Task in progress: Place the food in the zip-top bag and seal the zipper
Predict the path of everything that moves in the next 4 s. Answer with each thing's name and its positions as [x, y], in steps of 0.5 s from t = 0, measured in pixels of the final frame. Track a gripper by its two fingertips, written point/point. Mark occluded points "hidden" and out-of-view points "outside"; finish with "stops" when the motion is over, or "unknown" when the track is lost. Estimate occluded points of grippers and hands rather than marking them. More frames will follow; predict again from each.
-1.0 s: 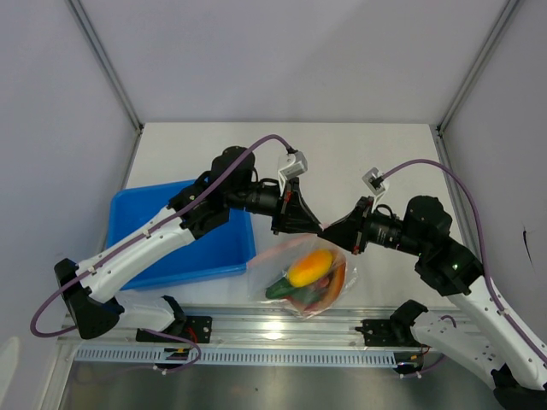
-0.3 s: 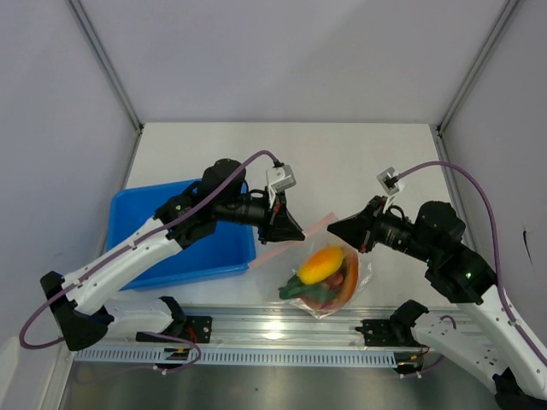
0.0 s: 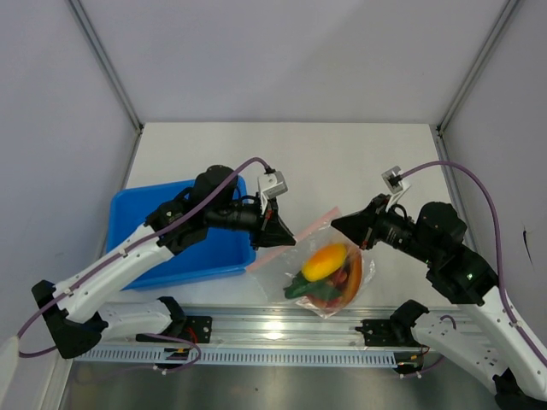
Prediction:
clear zip-top bag with toy food: [316, 266] [322, 260] [326, 257] [328, 254] [331, 248] [339, 234] [349, 213] [345, 208] [344, 205]
robot's left gripper: [295, 241]/[295, 241] [280, 249]/[280, 249] [267, 254]/[267, 254] [263, 253]/[264, 256] [243, 215]/[266, 233] [240, 226]/[260, 244] [240, 238]/[258, 256] [240, 239]/[258, 258] [251, 242]/[269, 257]
robot's right gripper: [333, 220]/[333, 220] [346, 211]/[346, 211] [353, 204]/[353, 204] [354, 203]/[354, 203] [353, 195]/[353, 195] [367, 181]/[367, 181] [380, 160]/[380, 160] [374, 162]/[401, 171] [367, 200]/[397, 211]

